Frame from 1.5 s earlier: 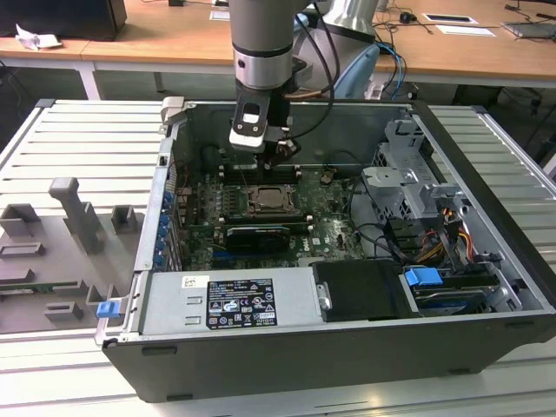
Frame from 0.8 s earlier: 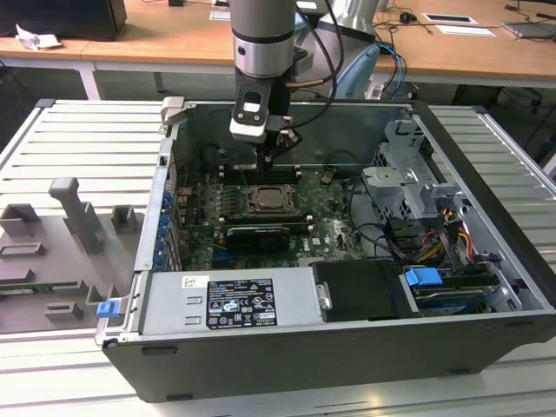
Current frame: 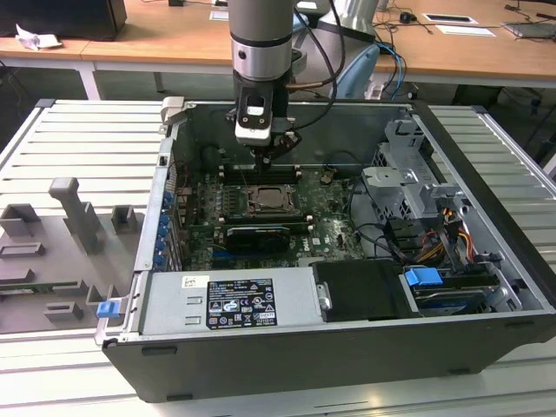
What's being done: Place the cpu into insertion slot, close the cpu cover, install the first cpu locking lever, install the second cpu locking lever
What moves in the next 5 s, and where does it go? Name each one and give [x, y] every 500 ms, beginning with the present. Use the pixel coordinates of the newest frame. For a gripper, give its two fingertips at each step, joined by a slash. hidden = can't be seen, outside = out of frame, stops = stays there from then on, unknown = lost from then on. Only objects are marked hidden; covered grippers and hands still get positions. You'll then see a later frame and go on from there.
gripper: [263, 174]/[262, 173] [262, 173]/[262, 173] [261, 174]/[261, 174] [260, 174]/[260, 174] [259, 174]/[259, 174] [259, 174]/[258, 174] [253, 175]/[252, 175] [240, 175]/[239, 175] [230, 175]/[229, 175] [228, 169]/[228, 169] [232, 168]/[231, 168]

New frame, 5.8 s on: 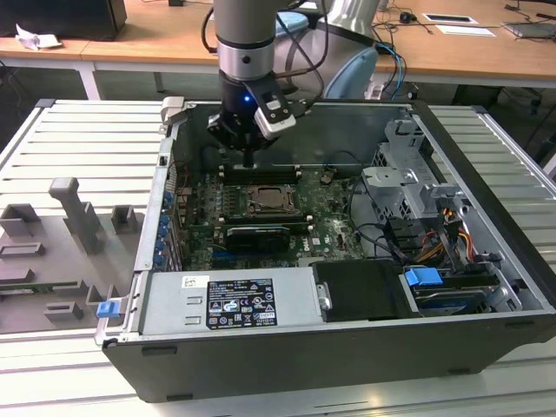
first metal cpu locking lever: [250, 175] [260, 177] [266, 178] [266, 178] [266, 178] [266, 178] [266, 180] [267, 181] stops
gripper: [250, 168]/[250, 168] [261, 170]/[261, 170] [264, 171]/[264, 171] [266, 173]/[266, 173] [269, 173]/[268, 173] [271, 175]/[270, 175] [272, 178]/[271, 178] [274, 179]/[274, 179] [275, 181]/[275, 181] stops

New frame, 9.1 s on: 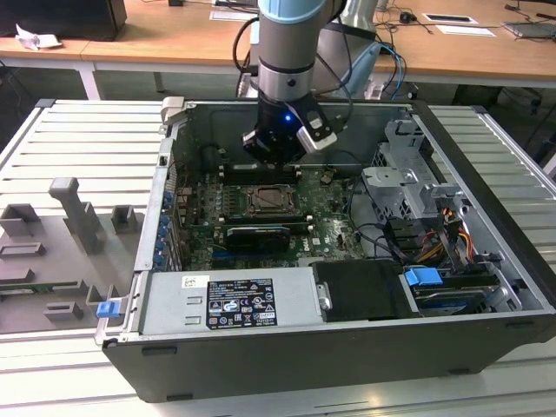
gripper: [278, 179]/[277, 179] [278, 178]/[278, 179] [279, 183]/[278, 183] [280, 190]/[280, 190] [281, 197]/[281, 197] [282, 204]/[282, 204] [278, 207]/[278, 207] [267, 209]/[266, 209] [262, 213]/[262, 213] [257, 214]/[256, 214] [253, 215]/[253, 215]

